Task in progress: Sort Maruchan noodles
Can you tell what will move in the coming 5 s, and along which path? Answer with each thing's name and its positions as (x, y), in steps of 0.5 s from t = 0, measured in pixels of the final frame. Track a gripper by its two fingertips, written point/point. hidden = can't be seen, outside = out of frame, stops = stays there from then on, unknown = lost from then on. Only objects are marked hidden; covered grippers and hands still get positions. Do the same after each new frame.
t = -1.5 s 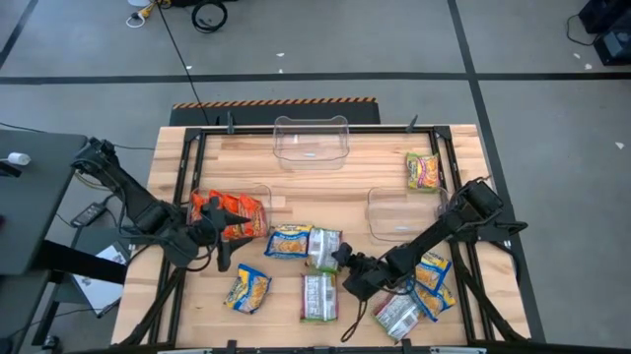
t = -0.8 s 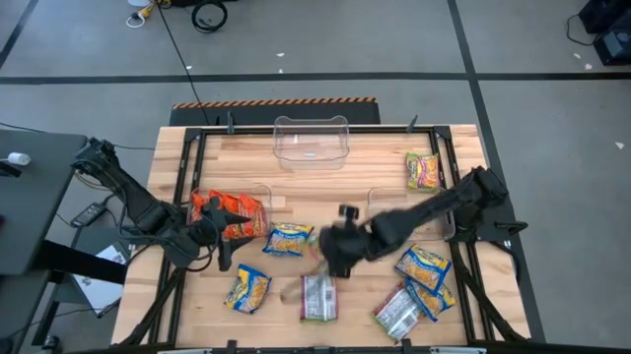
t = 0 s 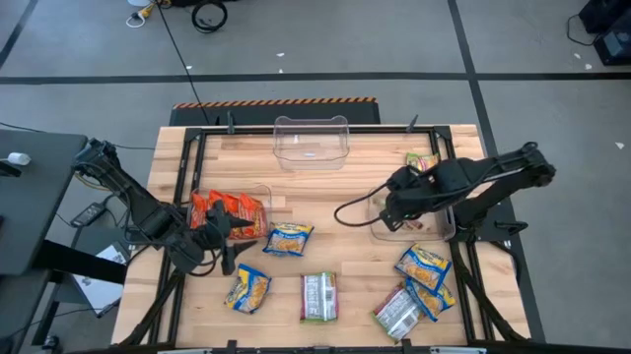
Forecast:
green and pink noodle packet: (409, 217) (399, 211) (389, 205) (386, 206) (387, 209) (403, 210) (430, 216) stops
robot's left gripper: (255, 224)/(259, 241) (259, 227)/(261, 245) (260, 232)/(262, 250) (265, 236)/(267, 255) (271, 236)/(274, 254) (277, 246)/(280, 263) (284, 253)/(287, 270) (295, 241)/(298, 259) (297, 220)/(300, 238) stops
robot's right gripper: (398, 207)/(398, 207) (386, 200)/(386, 200) (383, 190)/(384, 190) (382, 212)/(388, 206) (382, 206)/(391, 198) (407, 202)/(408, 201) (439, 220)/(439, 220) (444, 219)/(446, 219) (434, 204)/(439, 203) (403, 163)/(410, 161) (406, 168)/(413, 166)

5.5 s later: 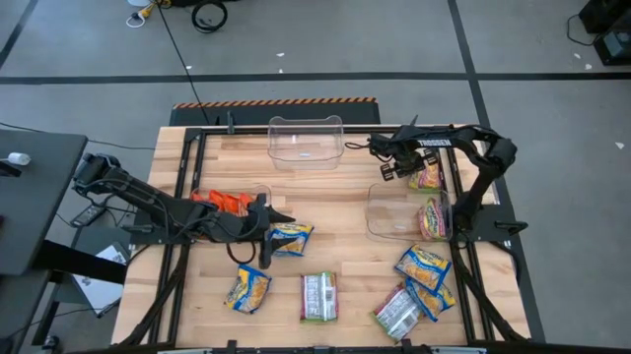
green and pink noodle packet: (425, 172) (430, 172) (412, 178) (400, 202) (403, 215) (415, 220) stops
robot's left gripper: (296, 221)/(298, 238) (296, 224)/(297, 242) (295, 222)/(296, 241) (294, 224)/(295, 243) (294, 227)/(295, 245) (294, 218)/(296, 236) (295, 218)/(297, 236) (295, 220)/(296, 238) (292, 260)/(292, 278) (296, 319)/(292, 337) (298, 302)/(294, 319)
robot's right gripper: (409, 173)/(415, 171) (422, 169)/(422, 169) (411, 162)/(411, 162) (409, 197)/(409, 197) (417, 210)/(417, 210) (427, 221)/(427, 221) (428, 219)/(428, 219) (430, 215)/(426, 213) (395, 250)/(391, 246) (378, 315)/(375, 309) (383, 319)/(381, 313)

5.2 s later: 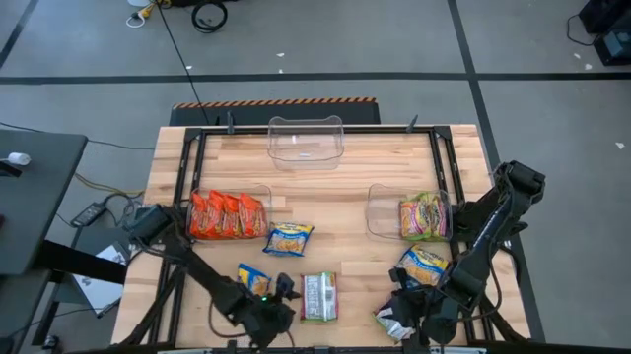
green and pink noodle packet: (318, 297) (331, 295) (349, 294) (349, 294) (344, 293) (346, 286) (337, 276) (333, 267) (330, 258) (333, 258) (359, 225)
robot's left gripper: (303, 295)/(297, 310) (321, 293)/(313, 302) (333, 287)/(333, 287) (335, 282)/(328, 287) (337, 287)/(327, 291) (336, 283)/(336, 284) (323, 275)/(323, 275) (320, 267)/(320, 268) (328, 263)/(328, 264) (328, 262)/(329, 268) (297, 235)/(298, 249)
robot's right gripper: (382, 317)/(380, 311) (378, 312)/(376, 306) (381, 299)/(379, 292) (384, 291)/(383, 285) (358, 289)/(357, 284) (366, 277)/(365, 273) (367, 279)/(365, 270) (336, 284)/(331, 269) (334, 271)/(328, 255) (332, 267)/(330, 259) (361, 230)/(367, 223)

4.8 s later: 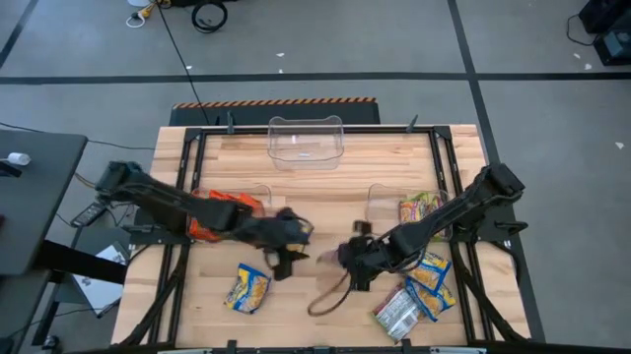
green and pink noodle packet: (336, 259) (375, 206) (386, 199) (379, 205) (378, 207) (378, 207) (373, 209) (369, 210) stops
robot's left gripper: (308, 244)/(309, 257) (289, 240)/(291, 254) (286, 239)/(288, 253) (286, 248)/(287, 262) (284, 256)/(285, 270) (280, 267)/(279, 281) (280, 272)/(280, 286) (280, 271)/(280, 285) stops
robot's right gripper: (343, 259)/(343, 250) (386, 203)/(394, 201) (385, 206)/(393, 207) (379, 208)/(392, 210) (369, 214)/(382, 212) (370, 216)/(383, 214) (364, 223)/(377, 219) (365, 223)/(378, 218) (366, 220)/(376, 217) (366, 217)/(376, 213) (351, 274)/(356, 263)

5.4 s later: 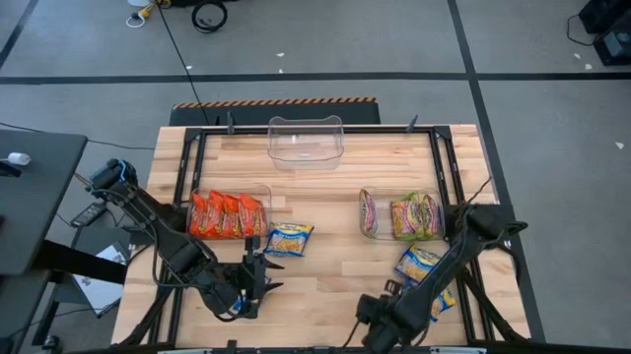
green and pink noodle packet: hidden hidden hidden (384, 321) (375, 315) (360, 305) (346, 296) (338, 276) (335, 267) stops
robot's left gripper: (285, 268)/(284, 283) (283, 277)/(282, 291) (283, 275)/(282, 289) (279, 282)/(276, 296) (279, 281)/(276, 296) (279, 281)/(277, 295) (278, 283)/(276, 297) (270, 289)/(267, 303) (258, 292)/(254, 306) stops
robot's right gripper: (377, 323)/(381, 311) (398, 340)/(403, 329) (413, 327)/(423, 321) (368, 328)/(375, 320) (381, 322)/(390, 316) (348, 304)/(353, 294) (361, 315)/(365, 305) (352, 274)/(354, 264) (317, 290)/(318, 280) (324, 289)/(327, 274) (327, 277)/(328, 274)

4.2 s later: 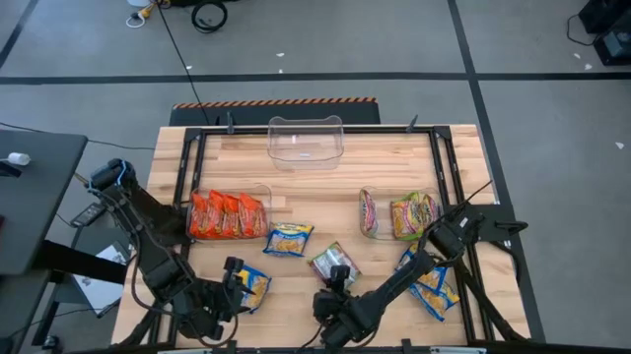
green and pink noodle packet: (335, 267) (334, 266) (338, 260) (363, 232) (388, 204) (390, 207) (392, 211) (394, 214) stops
robot's left gripper: (256, 295)/(252, 309) (258, 290)/(255, 304) (259, 291)/(256, 305) (261, 294)/(257, 308) (266, 300)/(262, 315) (277, 285)/(275, 300) (276, 290)/(273, 304) stops
robot's right gripper: (322, 289)/(323, 278) (326, 285)/(328, 271) (326, 271)/(326, 270) (354, 221)/(354, 220) (394, 203)/(395, 203) (385, 202)/(386, 201) (374, 214)/(377, 213) (393, 223)/(400, 217) (393, 231)/(398, 223) (389, 231)/(394, 224) (395, 223)/(395, 223)

